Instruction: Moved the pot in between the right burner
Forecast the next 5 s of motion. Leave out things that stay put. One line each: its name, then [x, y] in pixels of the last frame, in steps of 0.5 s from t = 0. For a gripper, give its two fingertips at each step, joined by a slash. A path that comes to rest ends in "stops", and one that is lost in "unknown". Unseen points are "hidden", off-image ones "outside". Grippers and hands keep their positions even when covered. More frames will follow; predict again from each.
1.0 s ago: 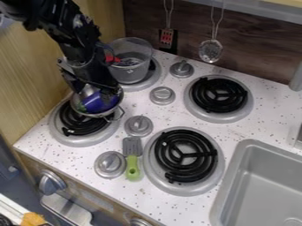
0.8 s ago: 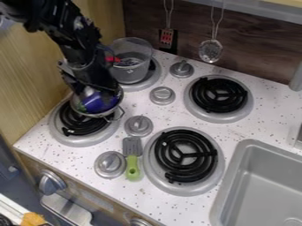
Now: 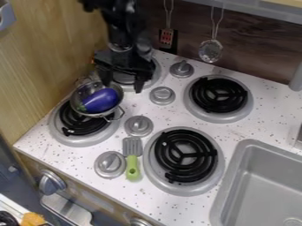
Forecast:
small silver pot: [97, 99] [97, 99] [97, 99] [97, 99] [97, 99] [98, 98] [102, 96] [106, 98] [128, 97] [157, 92] [164, 96]
purple toy eggplant: [99, 101] [99, 101] [99, 101] [98, 99] [98, 98] [99, 98] [106, 96] [109, 98] [132, 98] [161, 92] [166, 96]
black robot gripper: [106, 85]/[138, 92] [116, 92]/[147, 98] [115, 92]/[144, 100] [115, 96]/[144, 104] [114, 98]/[141, 107] [115, 99]/[136, 109] [120, 101]/[126, 106] [123, 103]/[130, 108] [145, 104]/[152, 109] [175, 100]/[182, 105] [180, 104]/[188, 109]

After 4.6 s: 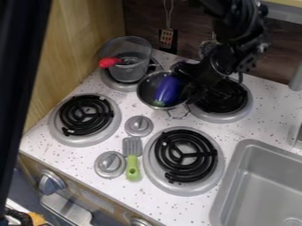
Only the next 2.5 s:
small silver pot: [163, 91] [164, 97] [166, 104] [167, 109] stops
purple toy eggplant: [167, 91] [166, 97] [165, 103] [165, 108] [168, 108] [171, 109]
black robot gripper: [181, 99]/[188, 104] [180, 105]/[188, 110] [180, 111]/[188, 117] [179, 115]/[189, 124] [176, 105]/[196, 116] [174, 94]/[203, 104]

